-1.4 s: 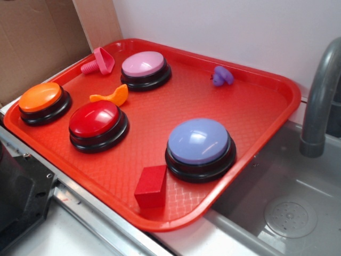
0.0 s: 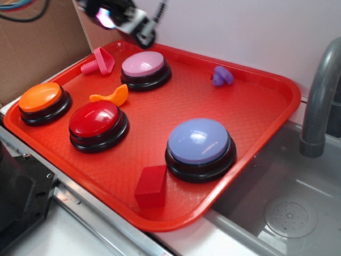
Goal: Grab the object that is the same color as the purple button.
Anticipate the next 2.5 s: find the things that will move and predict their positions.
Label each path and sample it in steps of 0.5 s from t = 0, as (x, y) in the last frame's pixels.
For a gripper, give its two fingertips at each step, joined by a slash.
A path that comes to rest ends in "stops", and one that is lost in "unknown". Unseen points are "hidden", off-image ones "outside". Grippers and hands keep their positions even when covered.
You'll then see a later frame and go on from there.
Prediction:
purple rubber duck: (222, 76) (222, 76) (222, 76) (222, 76) (210, 72) (179, 63)
robot's right gripper: (116, 32)/(145, 45) (173, 62)/(200, 73) (203, 80)/(228, 92) (219, 78)/(239, 88) (216, 79)/(234, 88) (180, 69)/(197, 82)

